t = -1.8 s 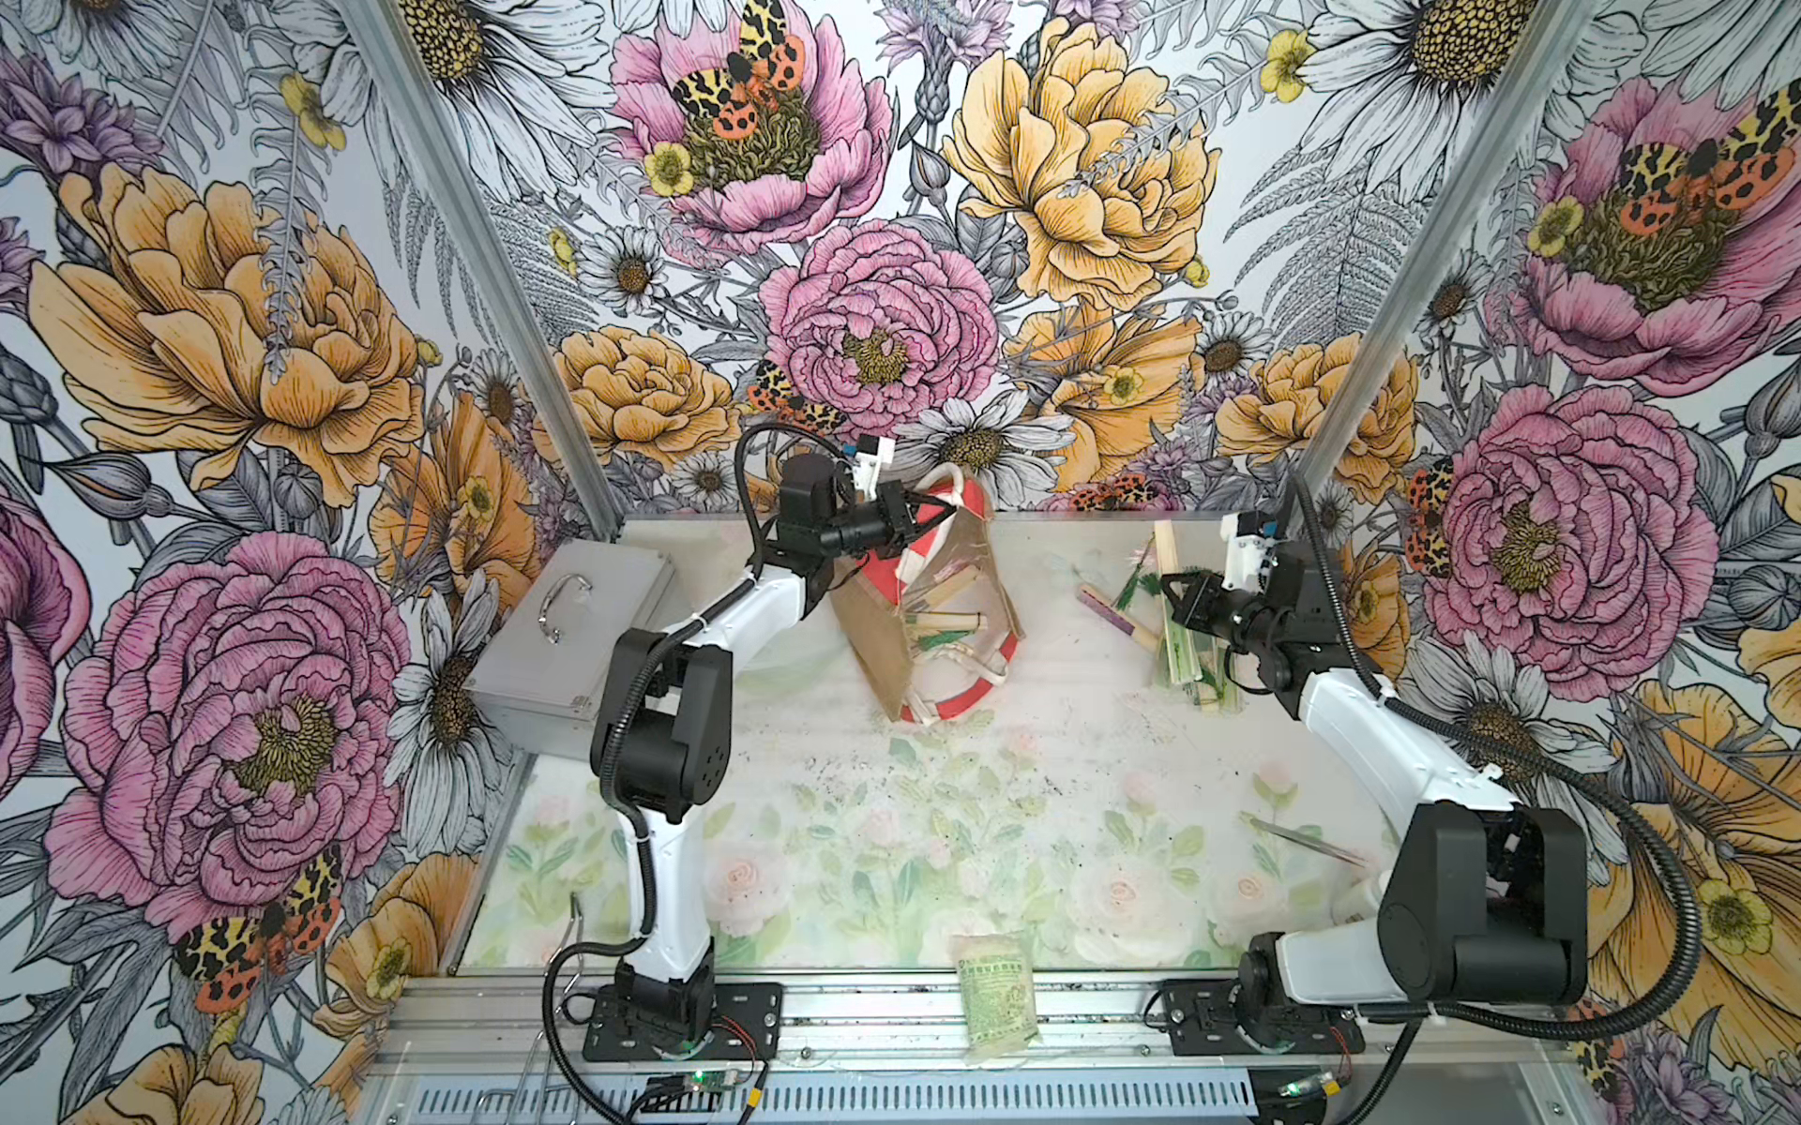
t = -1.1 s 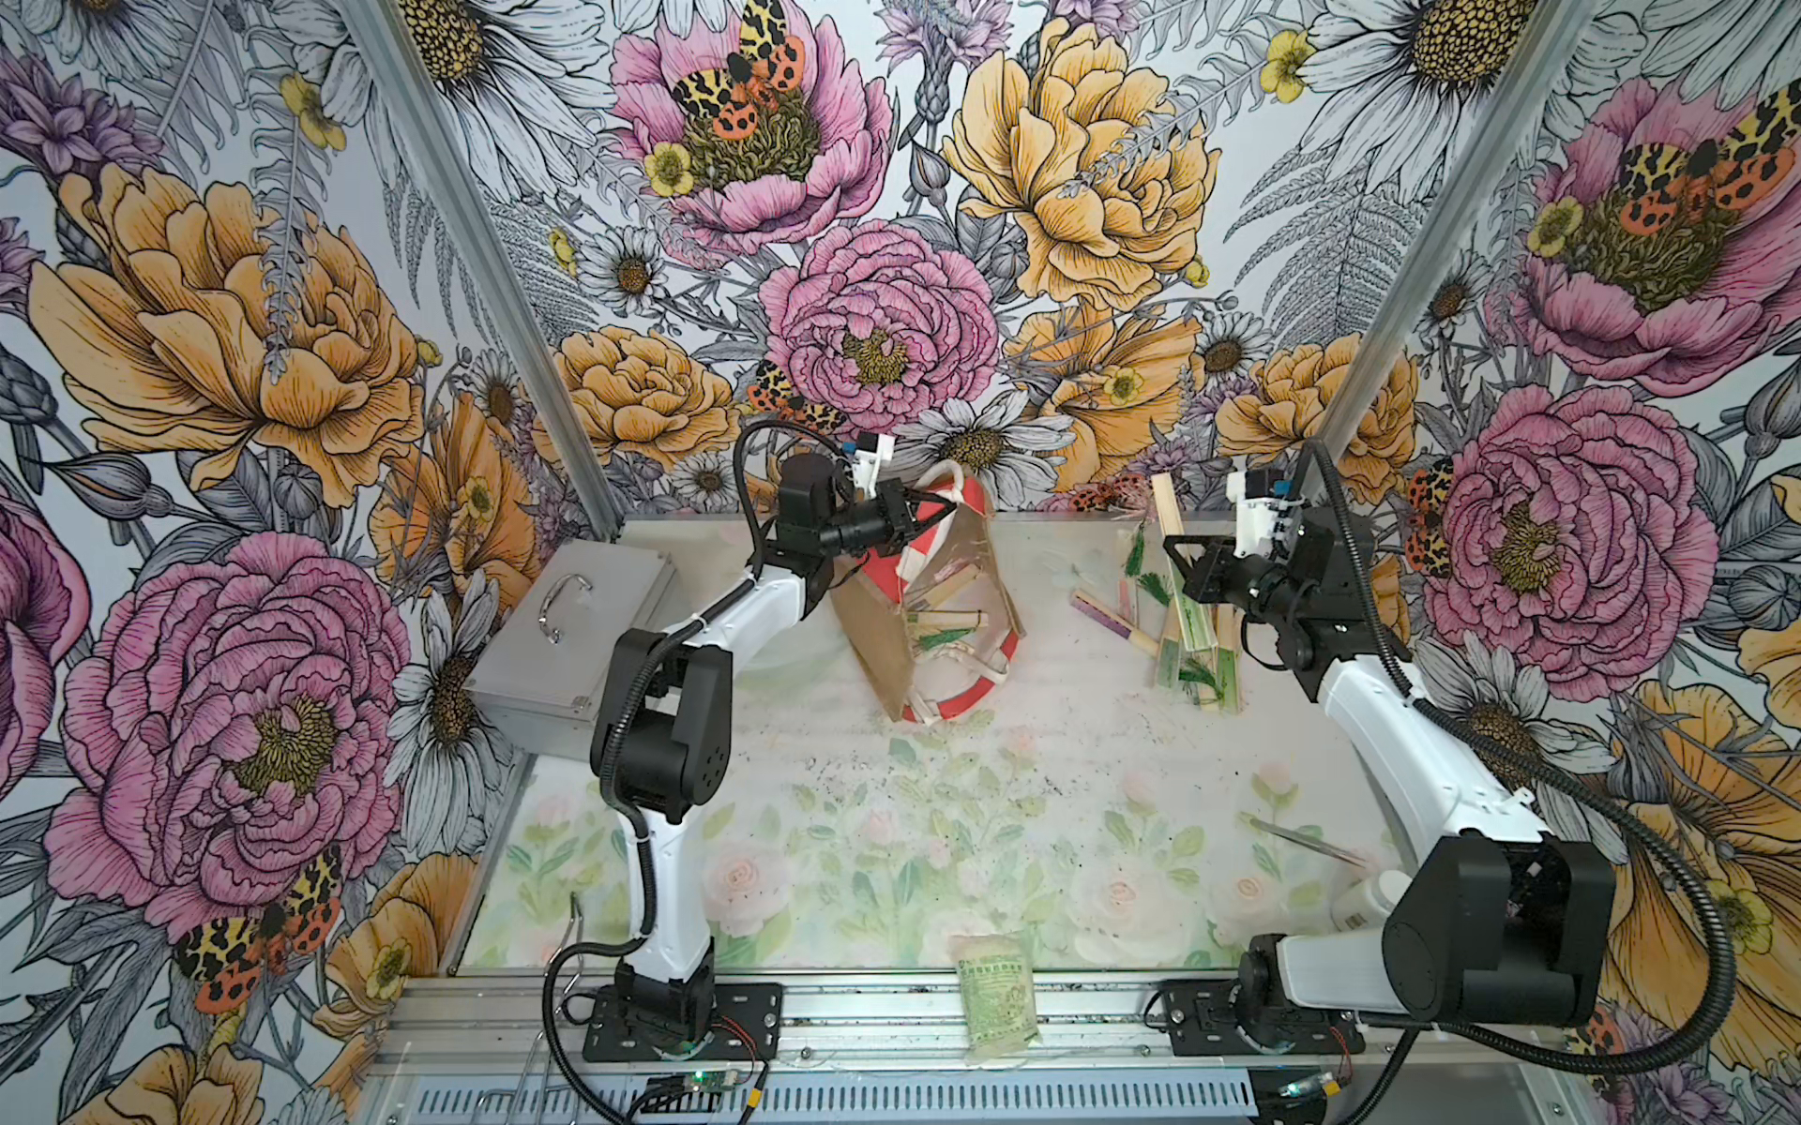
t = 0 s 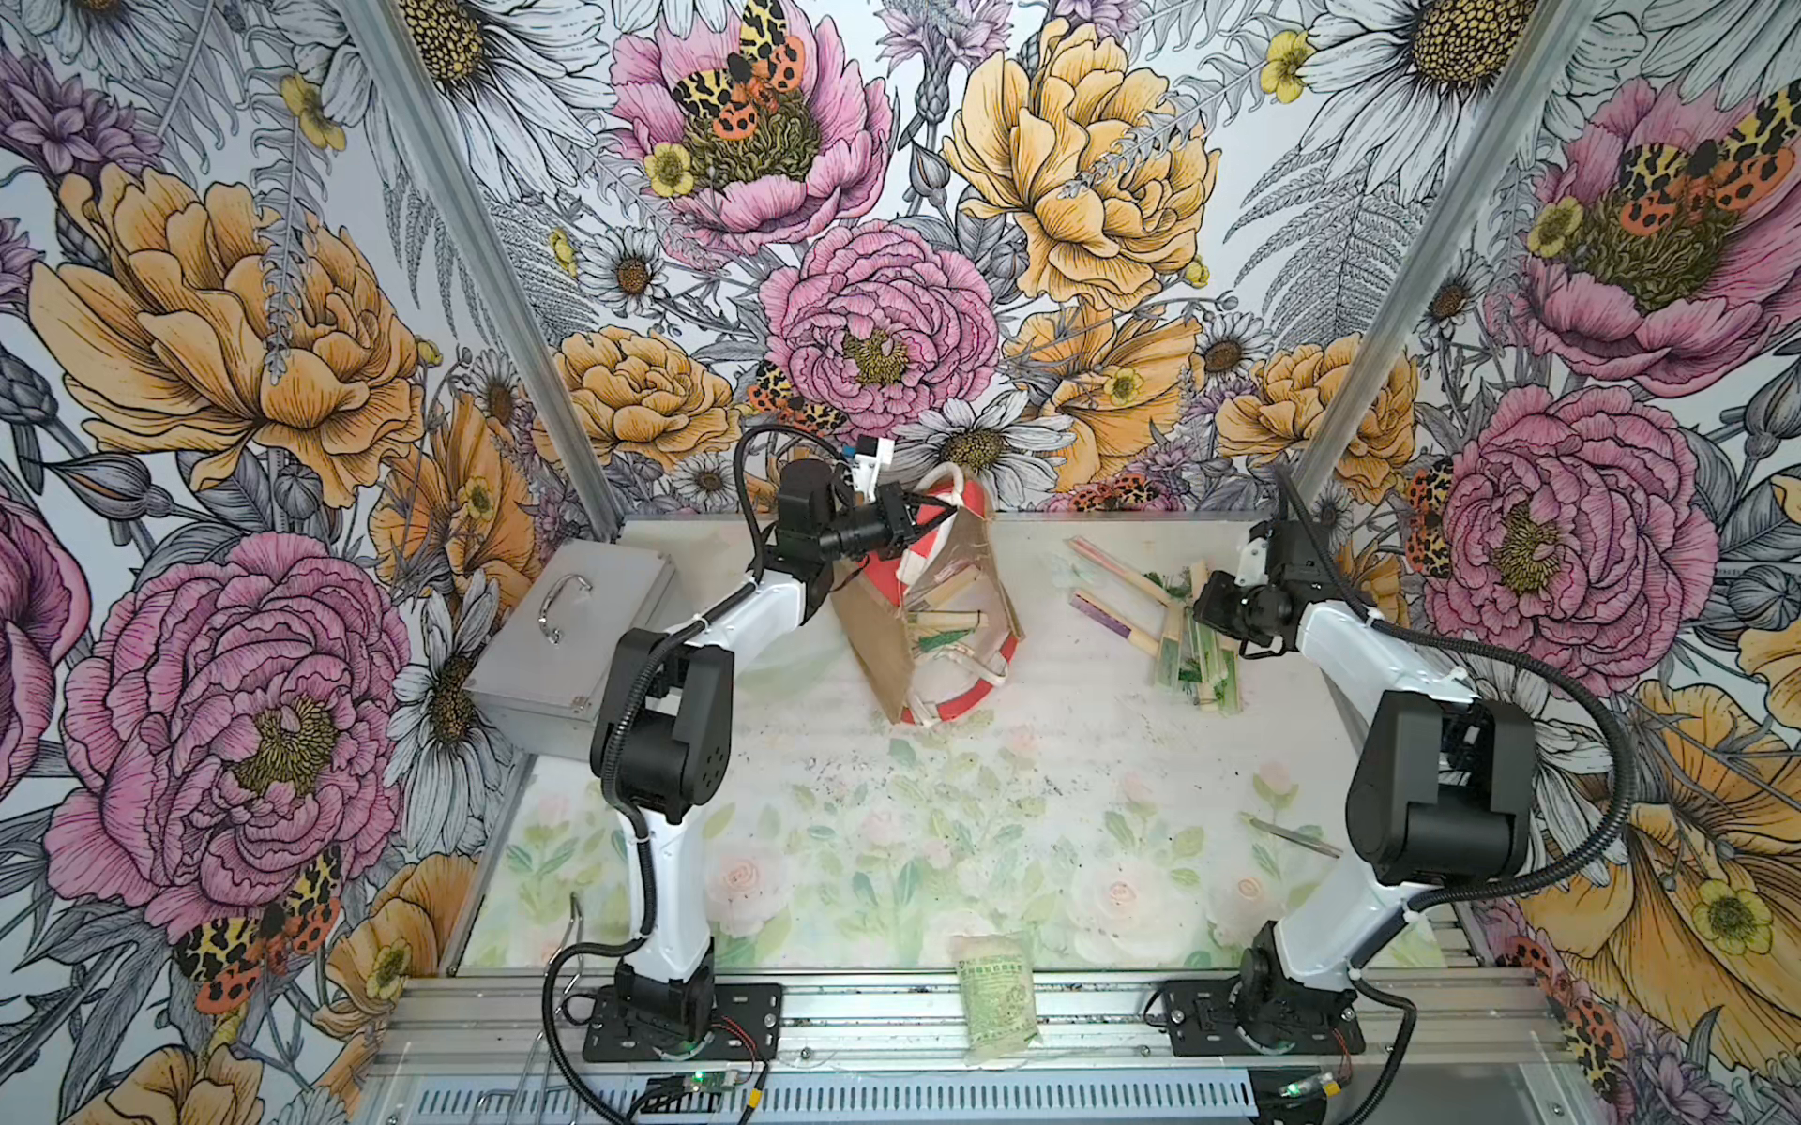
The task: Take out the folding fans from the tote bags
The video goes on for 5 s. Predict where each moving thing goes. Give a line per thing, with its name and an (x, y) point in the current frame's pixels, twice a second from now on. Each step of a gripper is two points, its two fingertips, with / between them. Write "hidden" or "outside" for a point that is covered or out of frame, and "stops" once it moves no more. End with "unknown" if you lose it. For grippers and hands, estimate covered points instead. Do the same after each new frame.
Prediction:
burlap tote bag with red trim: (929, 599) (929, 599) (929, 599) (929, 599) (927, 600) (923, 600) (925, 599) (932, 597) (960, 585) (988, 574) (995, 579)
green folding fan: (1193, 630) (1193, 633) (1196, 667) (1198, 663) (1199, 661) (1199, 661) (1199, 661) (1199, 661) hidden hidden hidden
robot's left gripper: (955, 507)/(955, 507) (955, 507)/(955, 507) (955, 508)/(955, 507) (959, 508)/(959, 507) (962, 510)/(963, 509) (960, 509)/(960, 508) (956, 508)/(957, 507) (950, 506)/(951, 505) (959, 508)/(959, 507) (992, 532)/(992, 532) (1006, 548)/(1006, 548)
robot's right gripper: (1196, 606)/(1200, 608) (1198, 605)/(1205, 609) (1191, 589)/(1224, 600) (1016, 626)/(1042, 611) (950, 621)/(975, 605) (971, 641)/(999, 627) (938, 632)/(968, 615) (935, 596)/(964, 589) (919, 591)/(949, 597) (953, 555)/(966, 577) (965, 559)/(971, 574)

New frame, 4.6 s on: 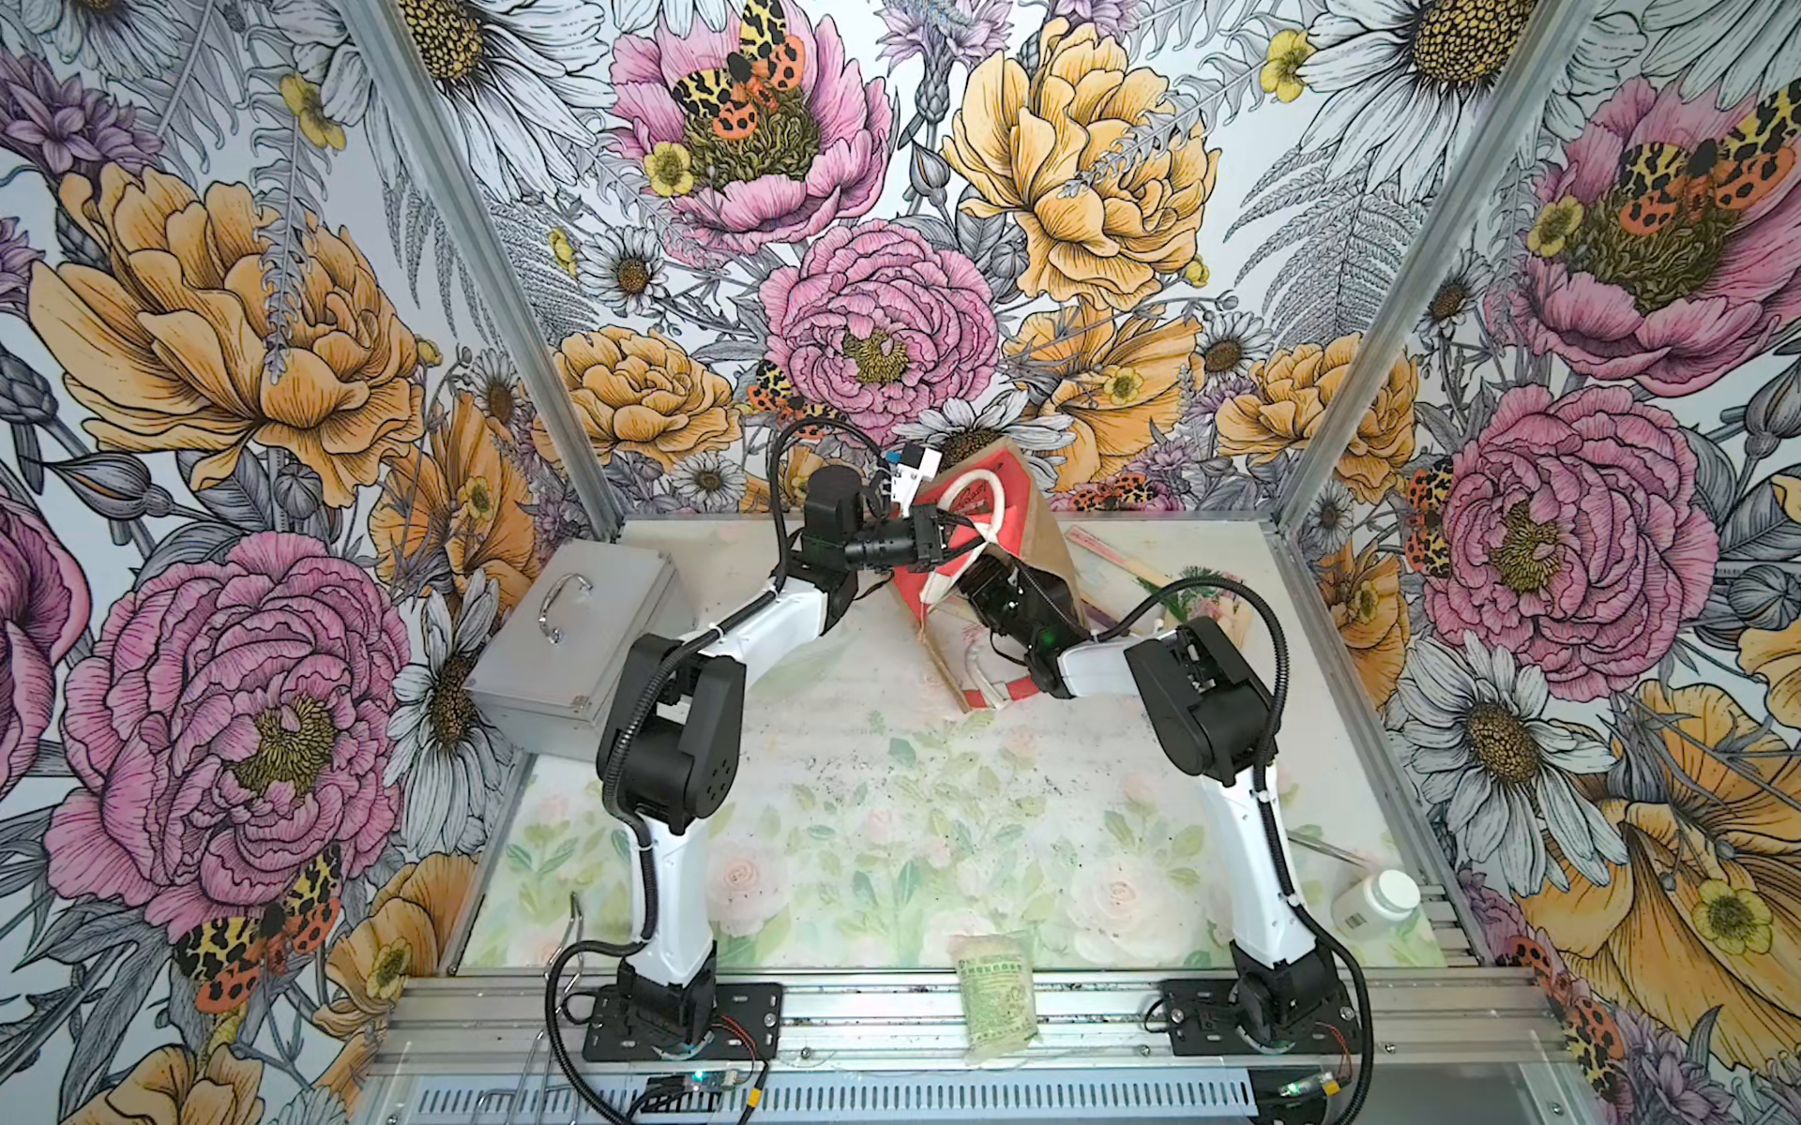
burlap tote bag with red trim: (988, 574) (996, 579) (996, 577) (960, 588) (941, 592) (942, 594) (944, 601) (956, 611) stops
green folding fan: hidden hidden hidden (960, 613) (965, 611) (1085, 567) (1163, 578) (1162, 610) hidden (1151, 616) (1146, 619)
robot's left gripper: (993, 533)/(993, 533) (1008, 551)/(1008, 551) (995, 536)/(996, 536) (962, 492)/(963, 492) (950, 481)/(950, 480) (946, 484)/(946, 483) (950, 489)/(951, 488) (976, 506)/(976, 506) stops
robot's right gripper: (955, 555)/(968, 577) (966, 560)/(971, 574) (969, 557)/(970, 560) (920, 621)/(923, 621) (933, 625)/(936, 622) (1051, 566)/(1055, 564) (1167, 553)/(1171, 555) (1142, 621)/(1159, 634) (1143, 591)/(1173, 599) (1014, 624)/(1035, 611) (951, 615)/(971, 607)

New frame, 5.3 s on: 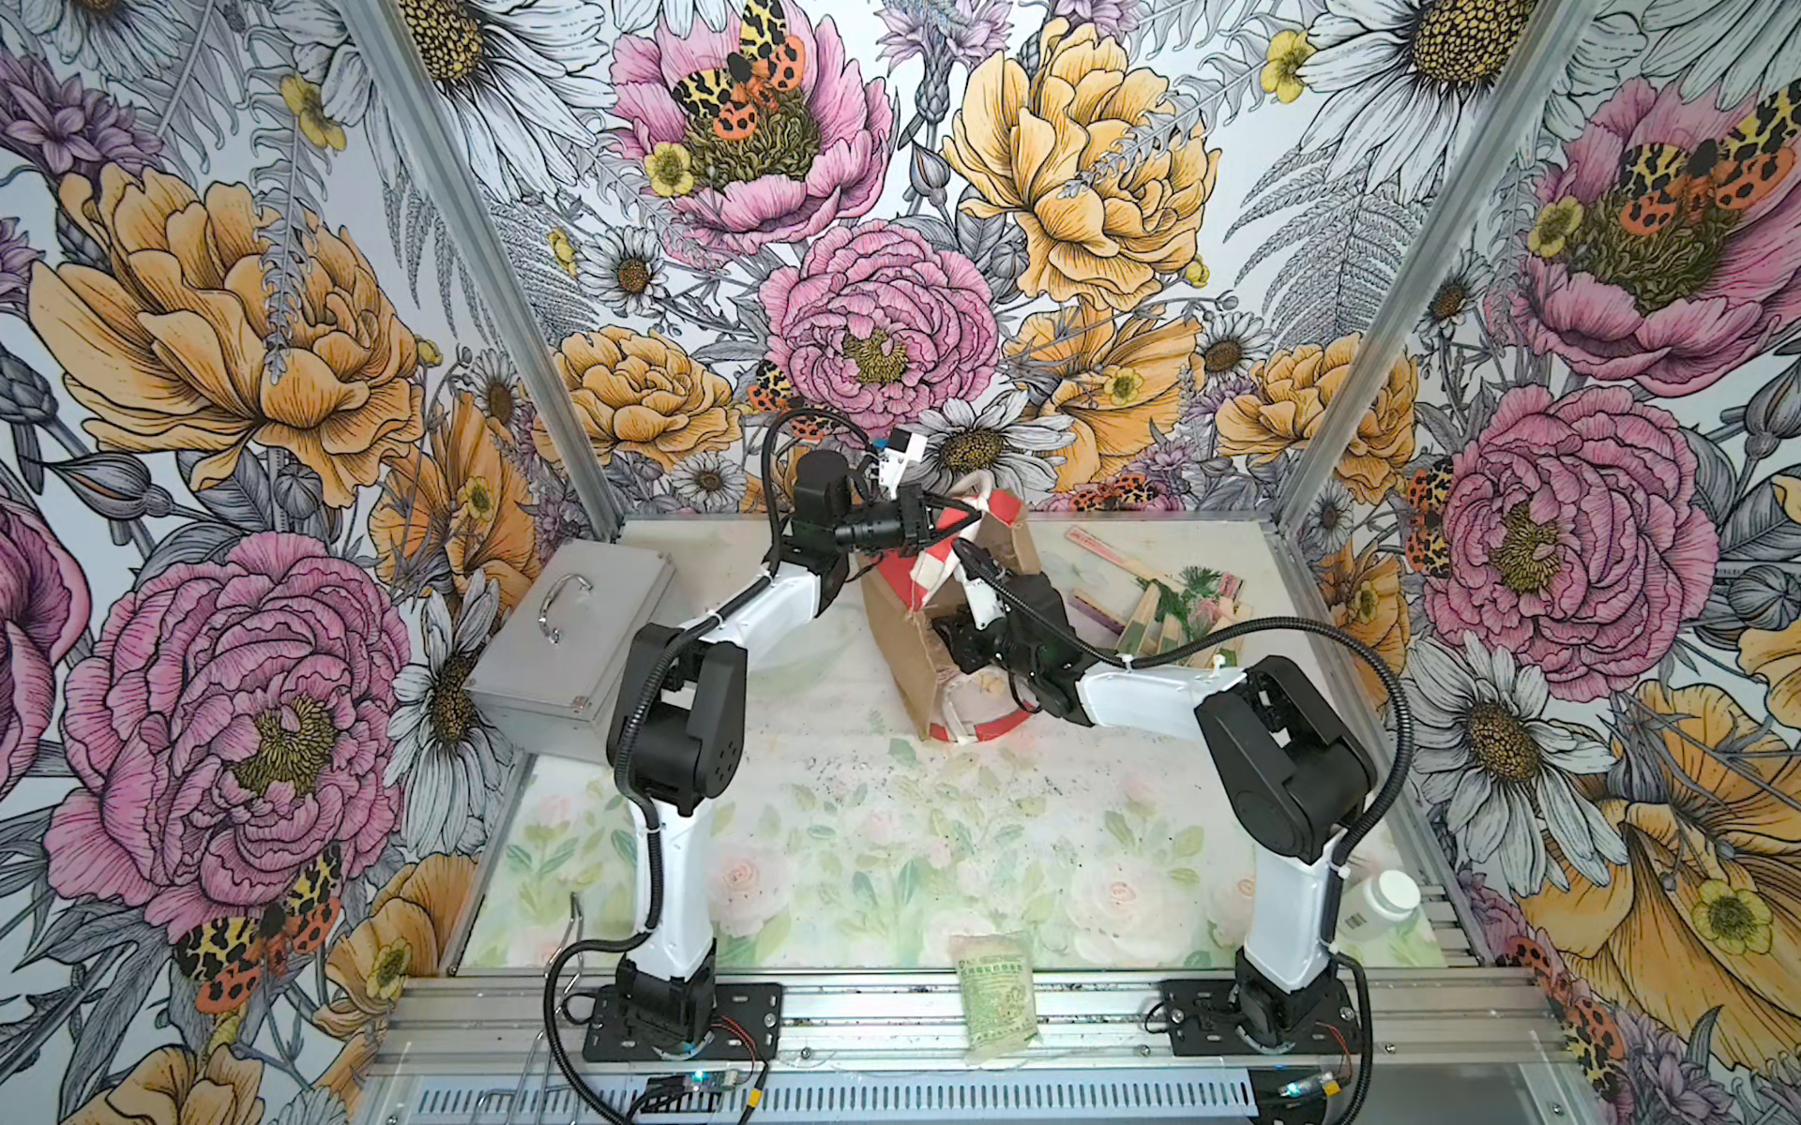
robot's right gripper: (933, 622)/(956, 611) (921, 654)/(946, 640) (934, 668)/(961, 654) (946, 663)/(973, 648) (945, 628)/(976, 611) (955, 659)/(986, 645) (945, 666)/(975, 656) (936, 663)/(963, 658) (941, 616)/(972, 612) (938, 631)/(971, 624) (945, 654)/(977, 645)

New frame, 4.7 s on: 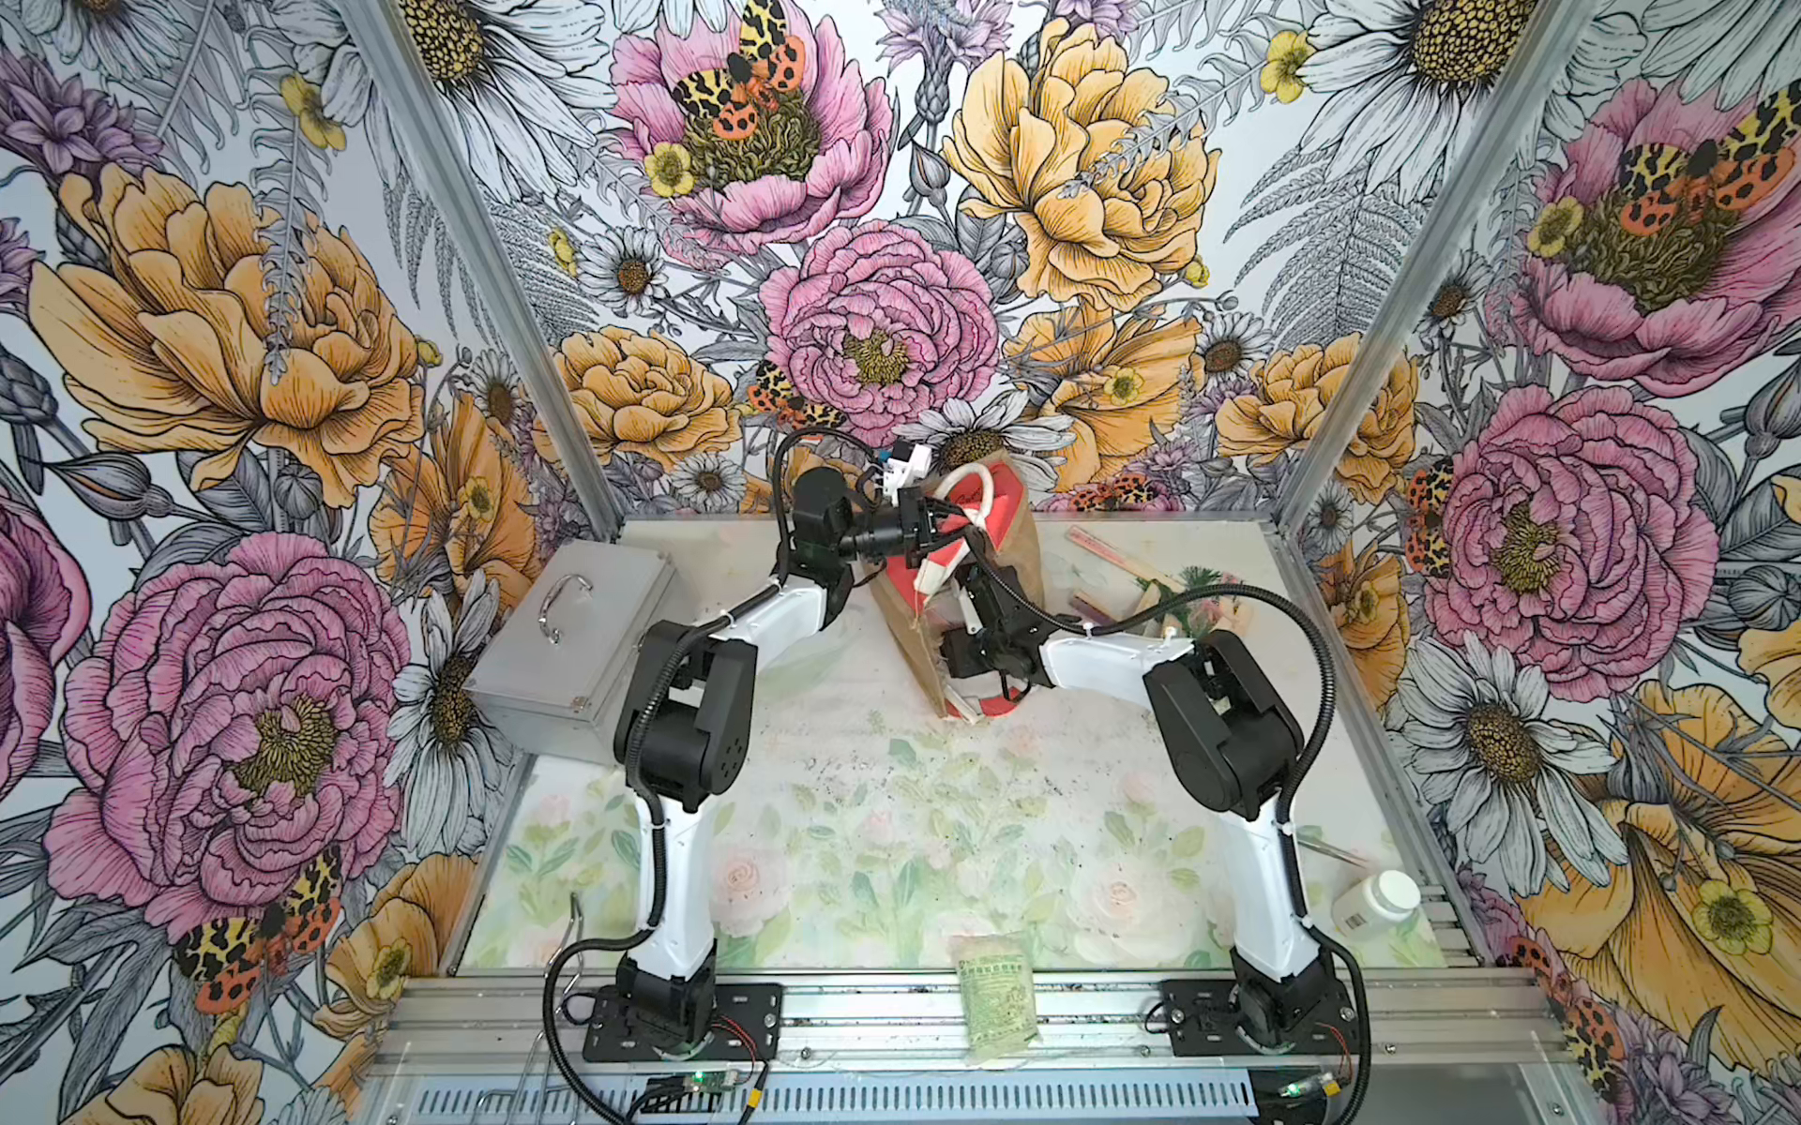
burlap tote bag with red trim: (957, 585) (973, 587) (977, 598) (959, 613) (939, 611) stops
pink folding fan with tassel: hidden hidden hidden hidden hidden hidden (942, 633) (960, 625) (1033, 610) (1134, 558) (1164, 603)
robot's left gripper: (988, 521)/(988, 520) (1003, 524)/(1003, 523) (1004, 528)/(1004, 528) (975, 528)/(975, 527) (930, 512)/(930, 511) (943, 509)/(943, 508) (941, 509)/(942, 508) stops
robot's right gripper: (945, 651)/(979, 643) (932, 649)/(962, 641) (941, 652)/(953, 649) (944, 658)/(955, 653) (955, 622)/(956, 621) (941, 625)/(942, 624) (957, 590)/(958, 590) (1000, 533)/(1000, 533) (1068, 447)/(1069, 447) (1226, 352)/(1226, 352) (1223, 505)/(1224, 506)

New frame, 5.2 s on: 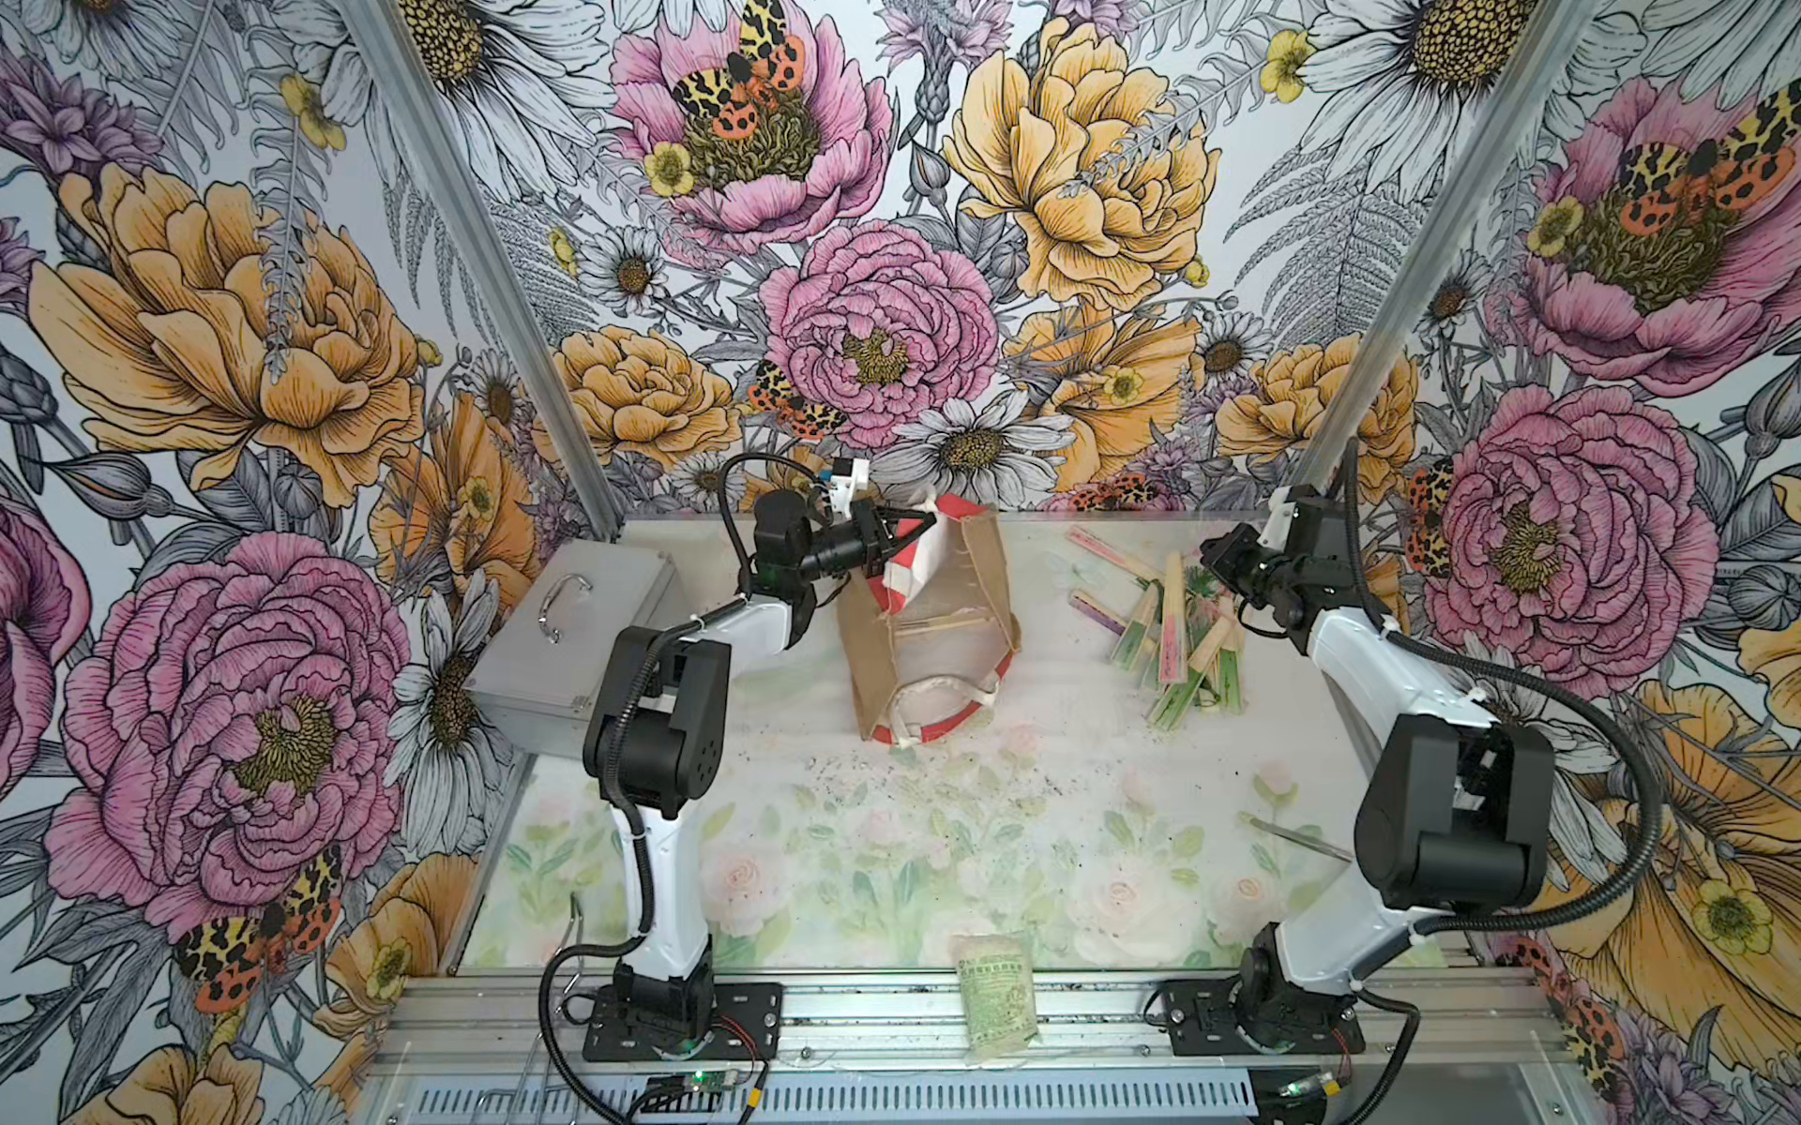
burlap tote bag with red trim: (931, 619) (931, 619) (931, 619) (931, 619) (934, 619) (924, 613) (923, 600) (933, 588) (945, 563) (962, 547) (982, 539)
robot's left gripper: (933, 520)/(933, 519) (933, 520)/(933, 519) (934, 520)/(934, 519) (934, 520)/(935, 519) (942, 517)/(943, 516) (943, 516)/(943, 515) (942, 519)/(943, 518) (943, 506)/(943, 505) (955, 509)/(955, 509) (991, 519)/(991, 518) (991, 519)/(991, 519)
robot's right gripper: (1202, 545)/(1204, 546) (1183, 574)/(1203, 594) (1198, 574)/(1247, 602) (1176, 564)/(1228, 571) (998, 573)/(1022, 568) (927, 599)/(944, 601) (927, 602)/(946, 598) (904, 654)/(926, 647) (915, 622)/(943, 622) (930, 570)/(949, 587) (964, 531)/(969, 550)

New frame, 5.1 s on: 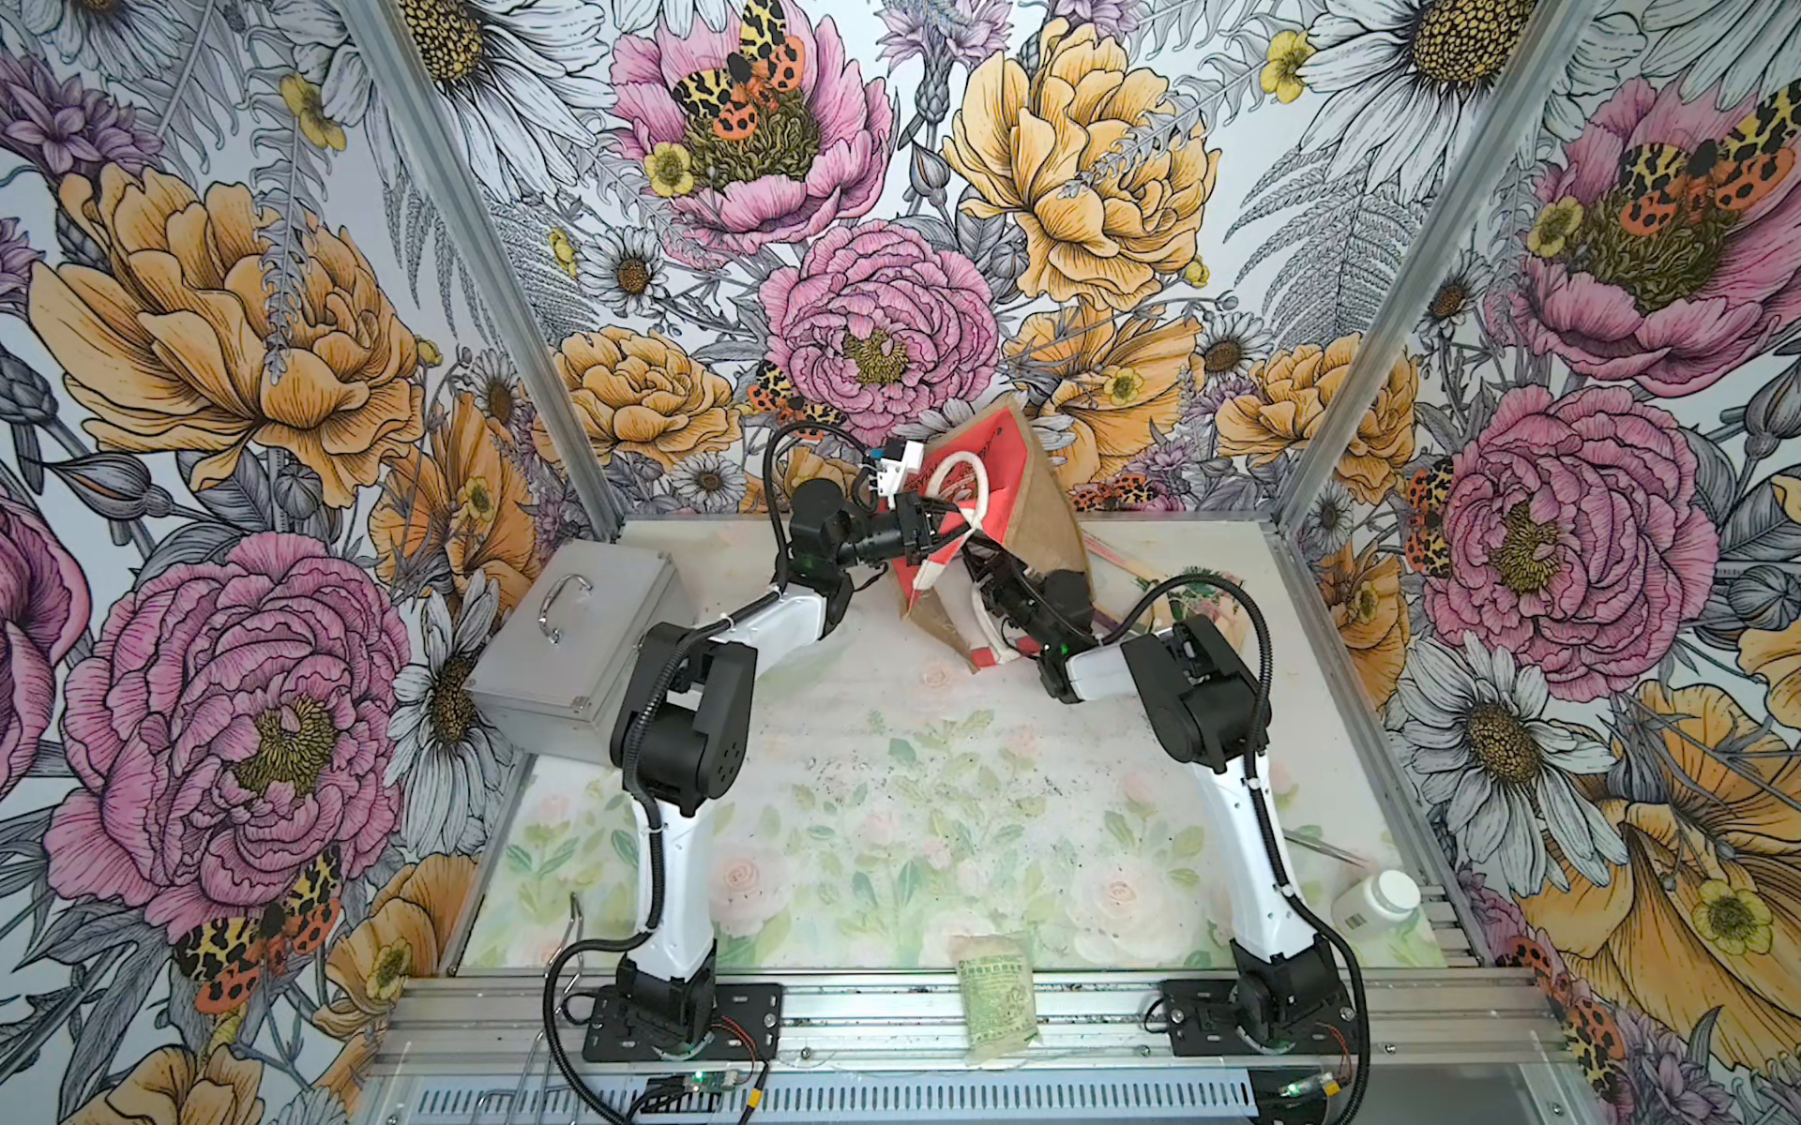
burlap tote bag with red trim: (988, 537) (990, 546) (983, 553) (967, 563) (948, 573) (928, 584) (921, 588) (927, 586) (948, 577) (969, 564) (993, 557)
robot's left gripper: (984, 516)/(984, 516) (976, 530)/(976, 529) (957, 519)/(957, 519) (956, 524)/(957, 523) (949, 509)/(950, 509) (946, 517)/(947, 516) (951, 515)/(952, 514) (963, 516)/(963, 516) (968, 513)/(968, 513) (980, 518)/(981, 517) (993, 523)/(994, 523)
robot's right gripper: (966, 535)/(970, 555) (966, 574)/(975, 597) (971, 611)/(996, 629) (964, 665)/(985, 666) (971, 700)/(998, 680) (974, 650)/(999, 631) (925, 613)/(945, 605) (916, 597)/(933, 595) (919, 593)/(933, 597) (946, 584)/(957, 595) (968, 565)/(979, 586)

